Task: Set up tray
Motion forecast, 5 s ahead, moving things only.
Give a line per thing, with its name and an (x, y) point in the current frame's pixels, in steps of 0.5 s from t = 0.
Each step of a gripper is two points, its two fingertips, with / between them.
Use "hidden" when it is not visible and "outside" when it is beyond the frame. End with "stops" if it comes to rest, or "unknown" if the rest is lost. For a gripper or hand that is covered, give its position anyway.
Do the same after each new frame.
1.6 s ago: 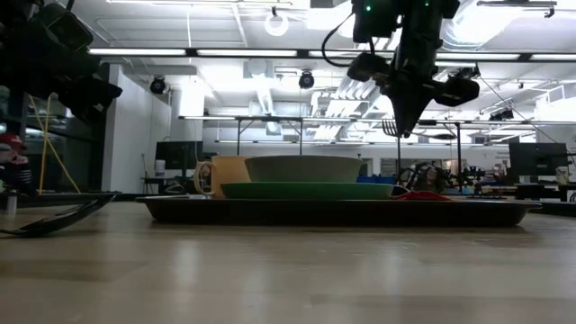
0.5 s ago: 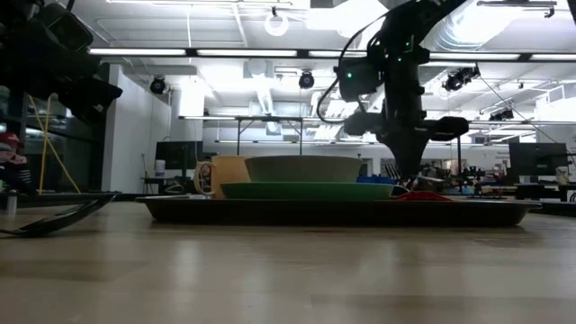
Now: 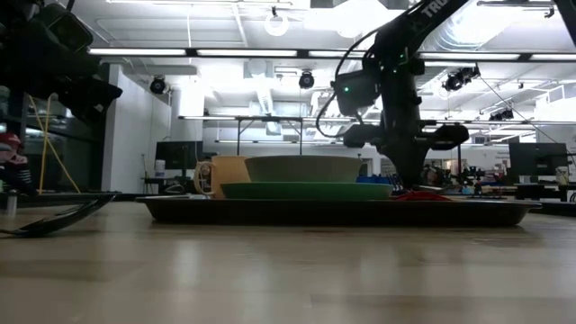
robot's right gripper: (412, 189)/(412, 189) (413, 189)/(413, 189) (413, 190)/(413, 190) (414, 195)/(414, 195) (421, 209)/(421, 209) (410, 204)/(410, 204) (410, 204)/(410, 204) (408, 204)/(409, 204) (402, 203)/(413, 204) (401, 199)/(413, 200) (399, 173)/(411, 175)

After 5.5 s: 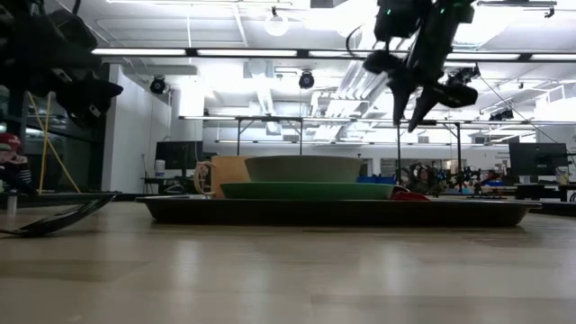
robot's left gripper: (121, 91)/(98, 61) (128, 100)/(121, 66) (110, 92)/(102, 52) (109, 97)/(100, 57) (109, 97)/(100, 57) (109, 97)/(100, 57) (109, 97)/(101, 57) (110, 77)/(102, 36) (124, 45)/(116, 3) (114, 58)/(114, 16) (45, 90)/(49, 50)
robot's right gripper: (395, 127)/(406, 131) (398, 100)/(407, 106) (399, 99)/(408, 104) (412, 79)/(420, 84) (438, 57)/(444, 62) (449, 40)/(453, 47) (449, 66)/(451, 76) (448, 51)/(445, 64) (451, 57)/(448, 68) (446, 64)/(442, 75) (448, 78)/(443, 90)

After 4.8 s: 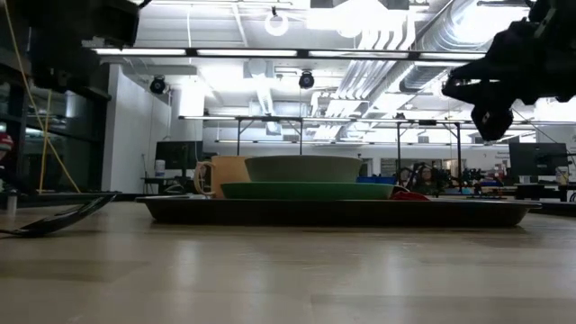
robot's left gripper: (88, 73)/(91, 31) outside outside outside outside outside outside outside outside outside outside
robot's right gripper: (450, 76)/(445, 88) (449, 96)/(445, 107) (450, 101)/(446, 111) (450, 103)/(446, 113) (478, 92)/(467, 102) (487, 86)/(473, 97) (490, 85)/(476, 96) (490, 85)/(476, 96) (490, 87)/(476, 98) (494, 93)/(480, 104) (496, 94)/(481, 105)

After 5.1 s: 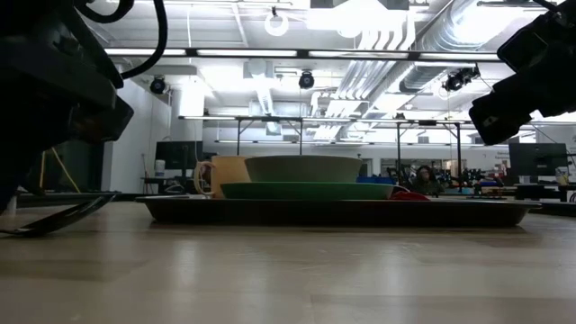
metal spoon with teal handle: (45, 221) (40, 221) (35, 220) (35, 219) (54, 183) (77, 139) (101, 95) (177, 36) (293, 21) (343, 28) (375, 40)
robot's left gripper: outside outside outside outside (59, 224)/(60, 224) (79, 186)/(79, 186) (142, 113)/(142, 112) (252, 60)/(252, 60) (315, 39)/(315, 39) (353, 30)/(353, 30) (370, 40)/(370, 40)
robot's right gripper: (496, 94)/(482, 105) (497, 94)/(482, 105) (497, 94)/(482, 105) (497, 94)/(483, 105) (497, 92)/(483, 105) (496, 90)/(483, 103) (495, 89)/(484, 104) (495, 89)/(484, 104) (480, 91)/(471, 105) (474, 88)/(466, 103) (462, 57)/(454, 73)

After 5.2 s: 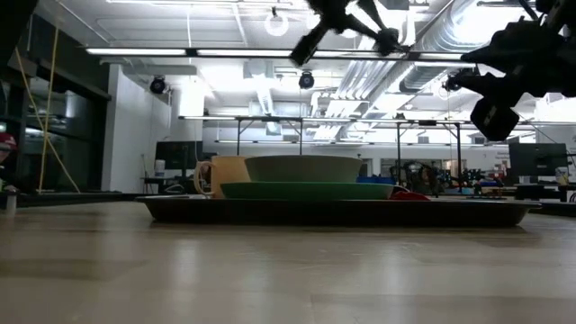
metal spoon with teal handle: (392, 43) (413, 52) (417, 64) (415, 72) (412, 74) (410, 75) (416, 76) (416, 81) stops
robot's left gripper: (394, 43)/(394, 43) (419, 42)/(419, 41) (416, 60)/(416, 60) (413, 63)/(413, 63) (408, 66)/(408, 66) (408, 67)/(408, 67) (414, 68)/(414, 68) stops
robot's right gripper: (461, 62)/(454, 78) (459, 59)/(452, 75) (450, 63)/(442, 83) (431, 67)/(426, 95) (413, 69)/(411, 96) (405, 67)/(404, 94) (402, 72)/(403, 95) (402, 81)/(403, 96) (396, 95)/(396, 98) stops

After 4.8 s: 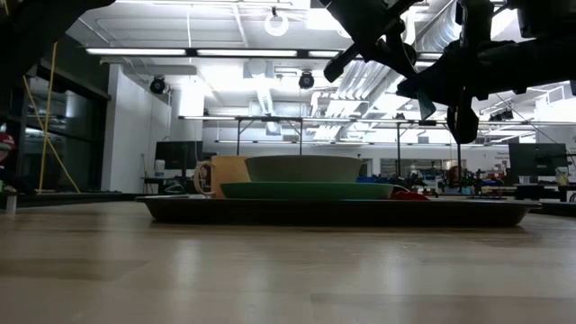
metal spoon with teal handle: (418, 85) (419, 84) (420, 83) (421, 84) (424, 83) (426, 85) (427, 97) (429, 114) (437, 125) (432, 132) (423, 142)
robot's left gripper: (414, 69)/(414, 69) (415, 69)/(415, 69) (415, 69)/(416, 68) (413, 72)/(415, 70) (414, 69)/(416, 67) (415, 69)/(418, 67) (416, 71)/(418, 69) (424, 64)/(426, 61) (420, 68)/(422, 66) (372, 82)/(374, 81) (302, 97)/(304, 97)
robot's right gripper: (395, 95)/(395, 95) (395, 94)/(395, 94) (395, 97)/(395, 97) (396, 98)/(396, 98) (399, 95)/(399, 95) (401, 100)/(401, 100) (404, 109)/(404, 109) (413, 119)/(413, 119) (418, 121)/(418, 121) (412, 125)/(412, 125) (402, 131)/(402, 131)

